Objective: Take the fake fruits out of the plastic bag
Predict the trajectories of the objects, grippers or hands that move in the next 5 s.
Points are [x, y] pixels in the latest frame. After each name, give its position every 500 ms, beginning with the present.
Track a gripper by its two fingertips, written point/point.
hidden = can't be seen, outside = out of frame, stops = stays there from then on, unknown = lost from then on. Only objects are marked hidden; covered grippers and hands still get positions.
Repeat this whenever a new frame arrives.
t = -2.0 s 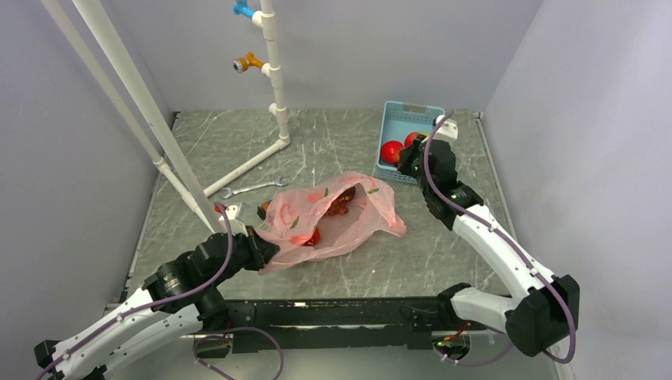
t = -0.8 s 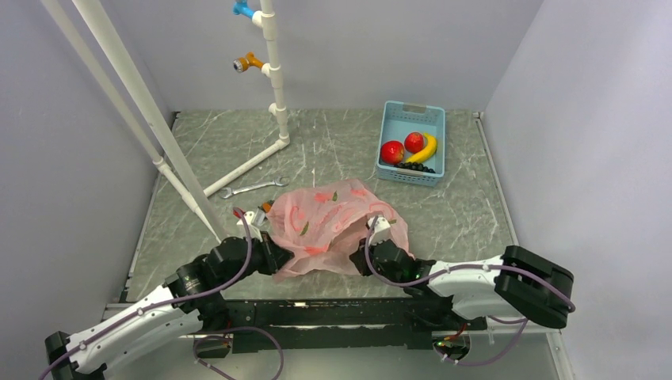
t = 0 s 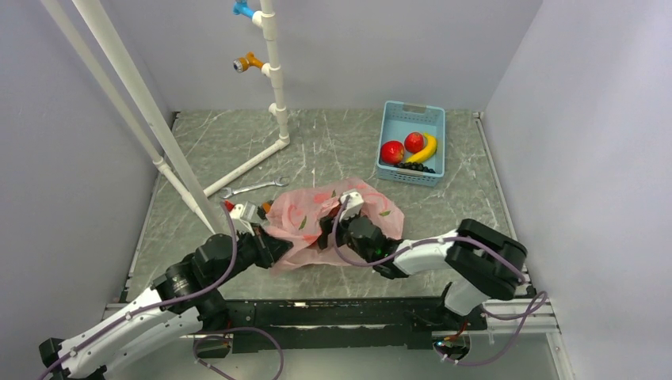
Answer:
pink plastic bag: [333, 224] [321, 229] stops
small red-orange fruit: hidden hidden hidden hidden [316, 223] [324, 224] [339, 206] [371, 146] hidden hidden [394, 134]
robot's left gripper: [291, 243]/[291, 243] [274, 259]/[274, 259] [271, 259]/[271, 259] [269, 253]/[269, 253] [264, 247]/[264, 247] [260, 240]/[260, 240] [261, 236]/[261, 236] [260, 235]/[260, 235] [261, 236]/[261, 236] [264, 238]/[264, 238] [262, 241]/[262, 241]
robot's right gripper: [312, 228]/[334, 218] [289, 238]/[312, 222] [291, 244]/[310, 229] [293, 232]/[309, 221] [305, 234]/[321, 223] [310, 238]/[324, 225] [322, 226]/[337, 213] [364, 145]/[385, 145] [391, 128]/[408, 133] [387, 130]/[404, 133] [384, 132]/[410, 137]

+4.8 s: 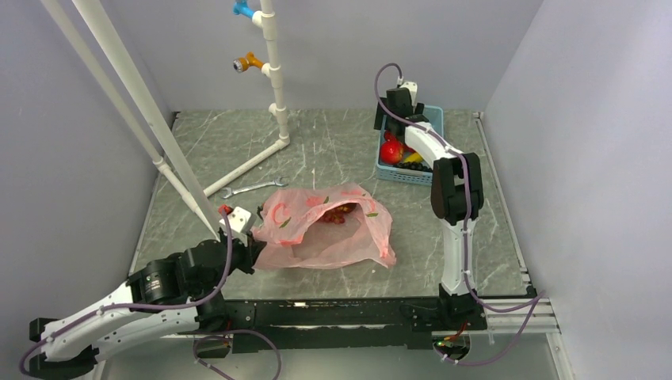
robot's right gripper: [383, 125]/[408, 129] [374, 146]/[403, 150] [338, 198]/[361, 184] [305, 262]/[321, 243] [304, 248]/[327, 231] [288, 236]/[312, 220] [275, 222]/[299, 207] [268, 224]/[289, 208] [273, 225]/[291, 212] [289, 235]/[306, 222] [294, 232]/[312, 219]

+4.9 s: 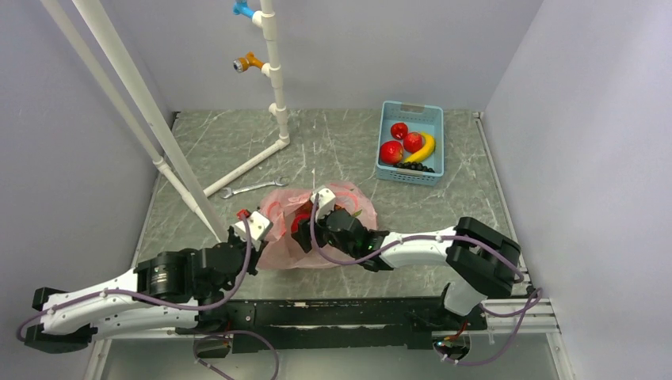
large red apple: [301, 224] [311, 217] [317, 213] [354, 172] [388, 135] hidden [414, 152] hidden [428, 154] stops
robot's right gripper: [294, 233]/[311, 220] [302, 226]/[320, 214] [308, 220]/[327, 207] [321, 189]/[343, 175] [382, 133]/[407, 137] [412, 135]/[431, 143] [406, 147]/[426, 154] [402, 143]/[429, 152] [360, 152]/[388, 152] [308, 214]/[322, 191] [304, 233]/[315, 221]

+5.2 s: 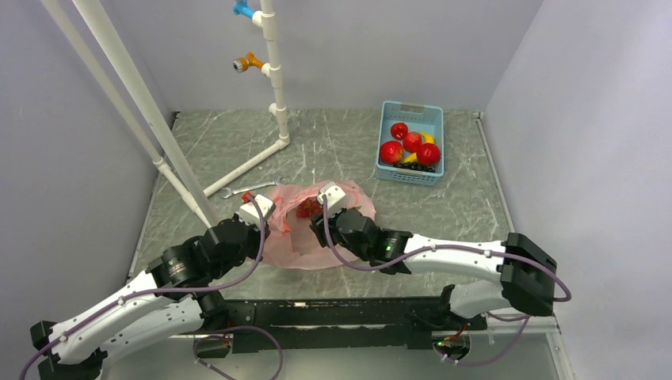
bunch of red grapes: [318, 210] [318, 210] [318, 210] [317, 209] hidden hidden [311, 206] [310, 213] [312, 213] [314, 207] [322, 182]
dark maroon fruit: hidden [336, 202] [334, 202] [333, 200] hidden hidden [332, 188] [336, 188] [336, 188] [336, 188] hidden
robot's right gripper: [310, 225]/[320, 217] [309, 228]/[322, 220] [300, 224]/[321, 211] [302, 212]/[326, 197] [306, 207]/[320, 197] [307, 202]/[312, 199] [305, 208]/[309, 205] [303, 219]/[308, 216] [309, 217]/[314, 213] [313, 215]/[318, 211] [324, 185]/[329, 182]

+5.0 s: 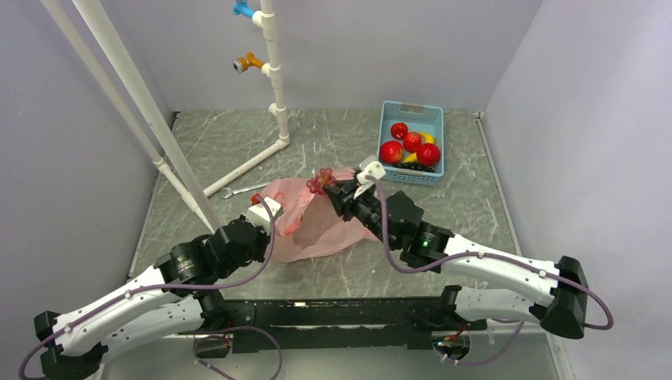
small red-orange fruit: [399, 130] [399, 130] [399, 130] hidden hidden hidden [412, 125] stops
bunch of red grapes: [322, 182] [382, 156] [409, 144] [401, 132] [393, 126] stops
robot's right gripper: [325, 185]/[330, 181] [400, 154]/[406, 155] [412, 149]/[417, 151] [404, 123]/[407, 126] [395, 119]/[397, 123] [394, 119]/[404, 135] [390, 135]/[405, 146] [379, 153]/[403, 156] [325, 197]/[349, 179] [313, 230]/[338, 209] [321, 222]/[348, 206]

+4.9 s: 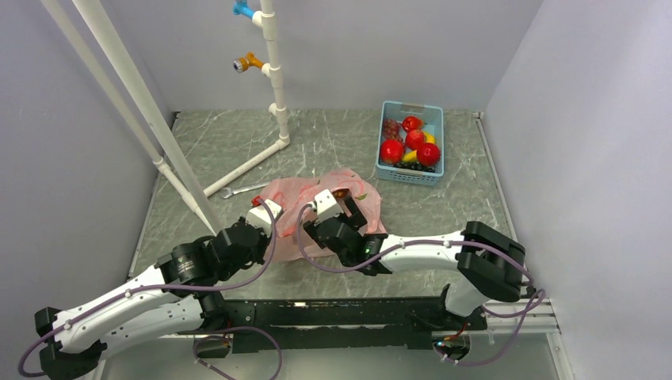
pink plastic bag: [320, 215] [316, 216] [313, 212] [311, 205] [306, 198] [301, 190] [315, 200] [323, 211] [325, 214] [327, 218] [328, 220]
dark maroon fruit: [339, 191] [338, 193] hidden hidden hidden hidden hidden [323, 207] [314, 222] [314, 209] [325, 176]
robot's right gripper: [321, 224]/[347, 208] [321, 209]/[347, 195] [324, 198]/[350, 186] [320, 182]/[347, 173] [314, 171]/[341, 166] [312, 164]/[331, 163] [327, 178]/[346, 175] [315, 202]/[334, 195] [311, 236]/[328, 225] [304, 232]/[319, 218] [317, 195]/[336, 183]

